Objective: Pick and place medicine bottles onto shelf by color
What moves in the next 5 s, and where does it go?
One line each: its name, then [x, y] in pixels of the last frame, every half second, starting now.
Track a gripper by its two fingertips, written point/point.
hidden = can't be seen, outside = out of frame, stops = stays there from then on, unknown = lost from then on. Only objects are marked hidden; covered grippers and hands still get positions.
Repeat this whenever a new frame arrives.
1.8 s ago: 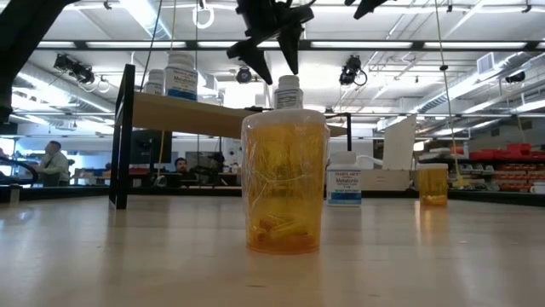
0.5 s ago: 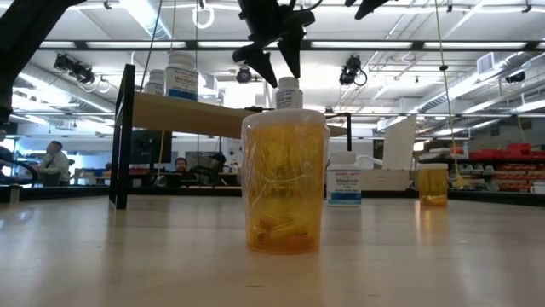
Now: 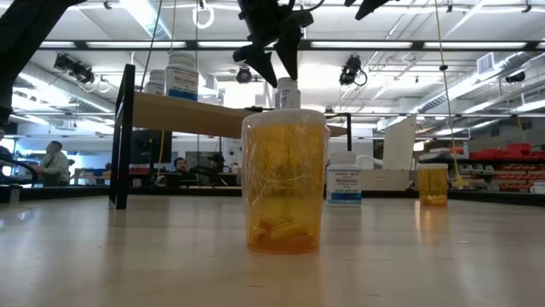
small white medicine bottle: [287, 100] [287, 100] [290, 100] [254, 96] [246, 90] [237, 85] [229, 80] [219, 93] [215, 101] stops
robot's left gripper: [277, 88]/[296, 80] [279, 93]/[295, 87] [284, 92]/[298, 87] [252, 89]/[264, 86] [232, 83]/[242, 80] [230, 76]/[241, 75] [225, 73]/[236, 68] [208, 87]/[218, 85] [213, 96]/[224, 93] [208, 97]/[221, 94] [208, 96]/[224, 91]
robot's right gripper: [346, 7]/[356, 20] [346, 7]/[356, 20] [348, 8]/[358, 21] [348, 8]/[358, 21] [349, 9]/[359, 21] [355, 13]/[365, 24] stops

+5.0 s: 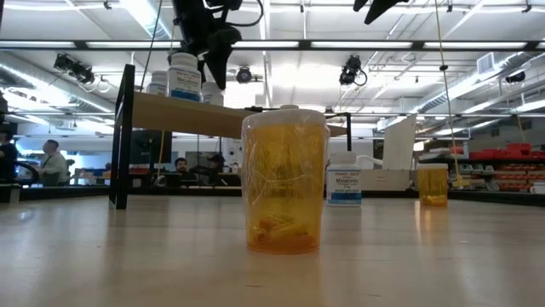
white melatonin bottle with blue label: [344, 179] [344, 179] [344, 179] [344, 179] [344, 179] [344, 179] [344, 179] [345, 179] [347, 179] [349, 179] [350, 163]
robot's left gripper: [208, 96]/[224, 91] [238, 52]/[256, 40] [301, 56]/[315, 43] [333, 90]/[345, 81] [337, 116]/[349, 111] [342, 143]/[353, 144] [345, 150]/[357, 153] [344, 157]/[355, 164] [345, 159]/[355, 164] [346, 167]/[357, 171] [349, 165]/[362, 167]
robot's right gripper: [355, 12]/[365, 24] [356, 12]/[365, 24] outside/[392, 12] outside/[406, 1] outside/[401, 7] stops

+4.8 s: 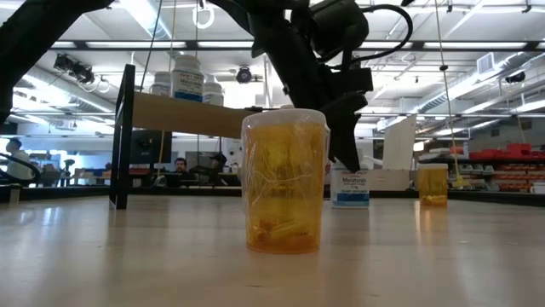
white melatonin bottle with blue label: [350, 179] [350, 139] [349, 100] [314, 78] [292, 79] [270, 81] [253, 82] [252, 76] [254, 74] [251, 79] [234, 83]
robot's left gripper: [347, 167]/[359, 170] [350, 164]/[361, 166] [355, 121]/[368, 118] [311, 70]/[324, 63] [268, 77]/[281, 73] [251, 78]/[264, 78] [252, 75]/[266, 75] [253, 71]/[263, 72] [256, 59]/[263, 59] [255, 74]/[262, 70] [236, 78]/[244, 73]

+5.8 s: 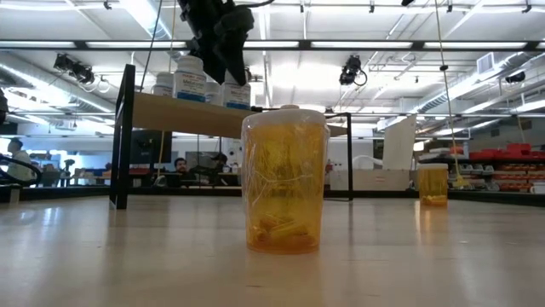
white melatonin bottle with blue label: [190, 82] [190, 82] [191, 82] [182, 80] [173, 78] stops
robot's left gripper: [233, 91]/[245, 85] [227, 71]/[242, 62] [206, 76]/[215, 71] [197, 76]/[204, 72] [238, 48]/[248, 41] [257, 76]/[267, 72] [252, 80]/[262, 76] [268, 21]/[279, 13] [268, 9]/outside stops
robot's right gripper: outside/[401, 6] outside/[401, 6] outside/[401, 5] outside/[401, 5] outside/[401, 5] outside/[401, 5] outside/[401, 5] [410, 46]/[419, 58] [432, 121]/[442, 130] [429, 159]/[446, 162] [417, 166]/[436, 170]

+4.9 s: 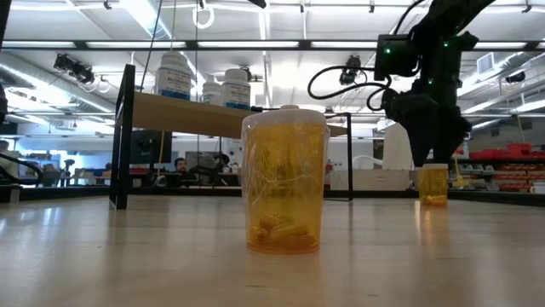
robot's right gripper: [418, 166]/[438, 170] [417, 166]/[435, 169] [418, 167]/[436, 170] [419, 169]/[438, 171] [421, 182]/[440, 183] [423, 182]/[439, 183] [410, 158]/[423, 164] [397, 125]/[406, 130] [424, 165]/[437, 168] [425, 177]/[440, 179] [419, 176]/[432, 179]

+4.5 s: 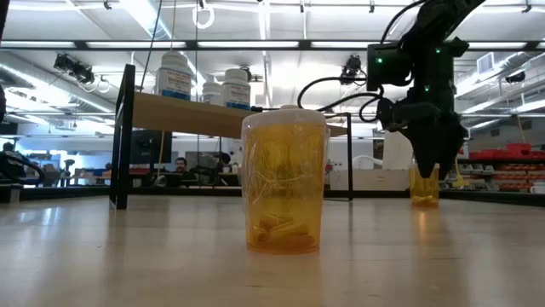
orange pill bottle with white cap: [424, 185] [424, 185] [416, 177] [394, 124] [341, 85] [311, 96] [314, 107] stops
robot's left gripper: [262, 1]/outside [262, 1]/outside [262, 1]/outside [261, 2]/outside outside outside outside outside outside outside outside
robot's right gripper: [425, 177]/[440, 179] [419, 176]/[432, 179] [411, 163]/[421, 167] [389, 108]/[400, 118] [336, 69]/[347, 81] [307, 84]/[318, 91] [310, 95]/[321, 101] [310, 98]/[321, 104] [310, 98]/[321, 104] [305, 96]/[319, 103] [332, 40]/[342, 55]

